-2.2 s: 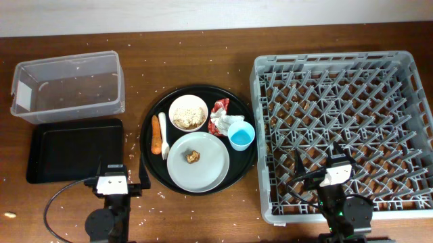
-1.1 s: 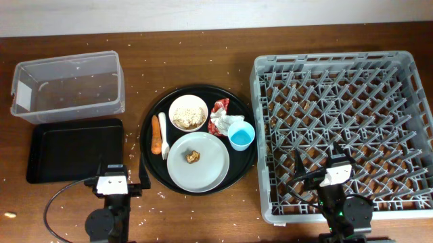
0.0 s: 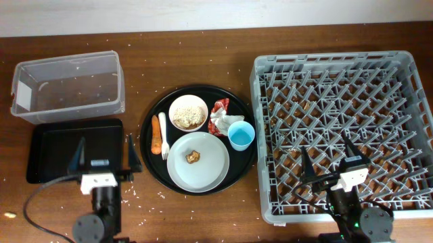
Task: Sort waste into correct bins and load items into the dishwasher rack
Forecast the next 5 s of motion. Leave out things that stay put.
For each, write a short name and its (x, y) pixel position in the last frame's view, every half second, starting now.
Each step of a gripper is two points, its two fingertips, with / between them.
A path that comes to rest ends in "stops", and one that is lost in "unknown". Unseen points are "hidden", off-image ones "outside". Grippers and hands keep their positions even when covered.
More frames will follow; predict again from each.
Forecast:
pink bowl: (188, 113) (188, 113) (188, 113) (188, 113) (187, 111) (185, 109) (181, 105) (120, 111) (77, 138) (82, 145) (81, 138)
rice leftovers: (189, 116) (189, 116) (189, 116) (189, 116) (187, 115) (185, 113) (179, 107) (117, 114) (73, 143) (78, 155) (82, 154)
robot's left gripper: (85, 138)/(128, 136) (97, 68)/(138, 76) (107, 66)/(143, 71) (173, 77)/(201, 85) (202, 110)/(212, 113) (202, 114)/(202, 114) (199, 109)/(199, 109) (118, 94)/(118, 94) (96, 131)/(96, 131) (90, 128)/(90, 128) (78, 119)/(78, 119)
robot's right gripper: (304, 147)/(343, 138) (307, 133)/(346, 123) (285, 114)/(318, 102) (276, 124)/(304, 110) (279, 126)/(303, 115) (279, 126)/(303, 115) (279, 124)/(303, 114) (279, 120)/(303, 109) (278, 119)/(301, 109) (277, 121)/(301, 111) (277, 122)/(301, 113)

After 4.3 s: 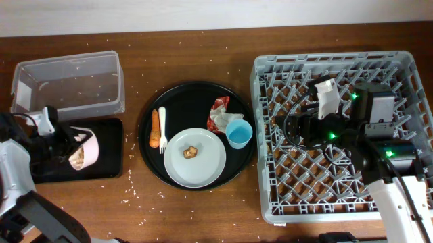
pink bowl: (82, 148) (81, 141) (81, 133) (80, 126) (84, 87) (142, 91) (179, 104) stops
rice leftovers: (77, 155) (80, 155) (83, 154) (87, 153) stops
robot's left gripper: (92, 135)/(92, 135) (88, 122)/(88, 122) (73, 116)/(73, 116) (71, 114)/(71, 114) (73, 115)/(73, 115) (176, 65)/(176, 65) (193, 105)/(194, 106) (183, 90)/(199, 96) (126, 98)/(146, 97) (197, 141)/(209, 148) (211, 154)/(220, 161)
robot's right gripper: (277, 119)/(301, 109) (277, 121)/(301, 112) (277, 123)/(301, 114) (277, 124)/(301, 115) (277, 124)/(301, 115) (277, 125)/(300, 117) (276, 127)/(298, 119) (275, 127)/(298, 119) stops

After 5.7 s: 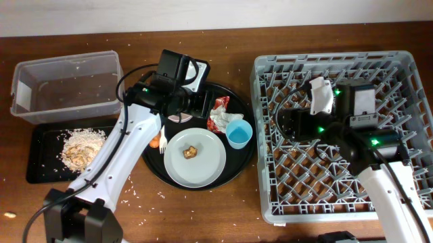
blue cup: (239, 134) (239, 134) (239, 134) (236, 124) (231, 102) (233, 89) (235, 83) (241, 82) (267, 106) (293, 129) (310, 151)
robot's left gripper: (193, 98)/(213, 103) (218, 114)/(230, 119) (223, 121)/(233, 127) (229, 127)/(229, 127) (220, 94)/(220, 94) (227, 79)/(227, 79) (208, 61)/(208, 61) (232, 72)/(232, 72) (231, 71)/(233, 73) (191, 77)/(203, 79) (179, 79)/(191, 81)
robot's right gripper: (275, 117)/(299, 114) (284, 116)/(313, 115) (285, 119)/(314, 118) (285, 121)/(315, 120) (281, 114)/(311, 113) (259, 100)/(283, 88) (248, 91)/(263, 66) (237, 91)/(244, 73) (266, 81)/(273, 70) (307, 108)/(324, 113) (302, 145)/(325, 146)

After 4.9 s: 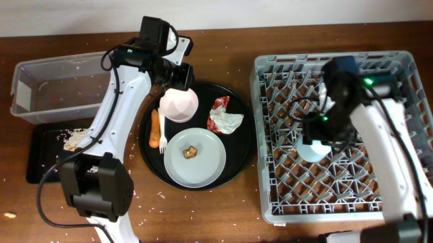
pink bowl: (179, 104) (179, 104) (179, 104) (179, 104) (179, 104) (179, 103) (179, 103) (184, 97) (186, 95) stops
blue cup: (313, 148) (302, 157) (298, 159) stops
grey plate: (195, 157) (195, 157) (195, 157) (195, 157) (195, 157) (191, 154) (185, 150) (184, 144) stops
brown food scrap: (190, 153) (190, 153) hidden hidden hidden hidden hidden (185, 134) hidden hidden hidden
robot's left gripper: (181, 78)/(193, 80) (180, 86)/(192, 89) (223, 139)/(231, 147) (212, 141)/(220, 149) (218, 131)/(230, 142) (215, 140)/(227, 151) (214, 151)/(217, 154) (209, 153)/(215, 158) (201, 156)/(210, 163) (164, 111)/(181, 114) (164, 119)/(178, 124)
robot's right gripper: (305, 143)/(329, 145) (295, 144)/(327, 146) (294, 136)/(326, 138) (294, 136)/(326, 137) (293, 134)/(326, 136) (293, 134)/(326, 136) (293, 134)/(326, 136) (293, 134)/(326, 135) (293, 134)/(326, 135) (292, 131)/(325, 131) (291, 131)/(325, 130)

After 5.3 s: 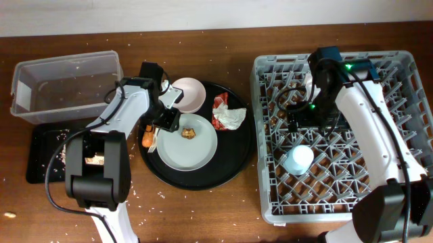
grey plate: (187, 142) (192, 144) (197, 145) (173, 133) (145, 118) (101, 128) (54, 144) (40, 138) (28, 126) (112, 102) (165, 99)
brown food scrap: (188, 133) (192, 135) (196, 136) (173, 124) (147, 109) (113, 120) (77, 136) (57, 130) (84, 131) (92, 132) hidden
robot's left gripper: (165, 124)/(178, 128) (168, 130)/(175, 132) (173, 135)/(173, 135) (169, 123)/(169, 123) (122, 114)/(122, 114) (58, 135)/(58, 135) (18, 149)/(18, 149) outside (1, 127)/(1, 127) (73, 107)/(73, 107) (162, 98)/(162, 98)
robot's right gripper: (291, 131)/(325, 130) (291, 131)/(325, 130) (291, 131)/(325, 130) (291, 131)/(325, 130) (291, 131)/(325, 129) (290, 128)/(325, 127) (290, 128)/(324, 126) (290, 126)/(324, 124) (290, 126)/(324, 124) (290, 126)/(324, 124) (258, 95)/(283, 94)

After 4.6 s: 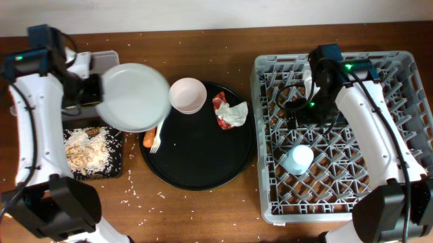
grey plate: (133, 97) (173, 99) (212, 101) (215, 101) (218, 102) (271, 95) (334, 87) (332, 91) stops
robot's left gripper: (98, 102)/(98, 102) (169, 96)/(169, 96) (183, 92)/(183, 92) (182, 89)/(191, 91) (181, 72)/(204, 79) (130, 65)/(155, 66) (129, 65)/(155, 66) (129, 65)/(155, 66) (128, 65)/(154, 66) (126, 65)/(153, 66) (112, 67)/(142, 66)
robot's right gripper: (290, 126)/(324, 124) (252, 91)/(276, 90) (238, 92)/(251, 88) (245, 90)/(245, 90) (245, 90)/(245, 90) (308, 90)/(308, 90) (377, 74)/(377, 74) (357, 74)/(376, 71) (345, 66)/(381, 63) (270, 47)/(296, 44) (231, 64)/(258, 63)

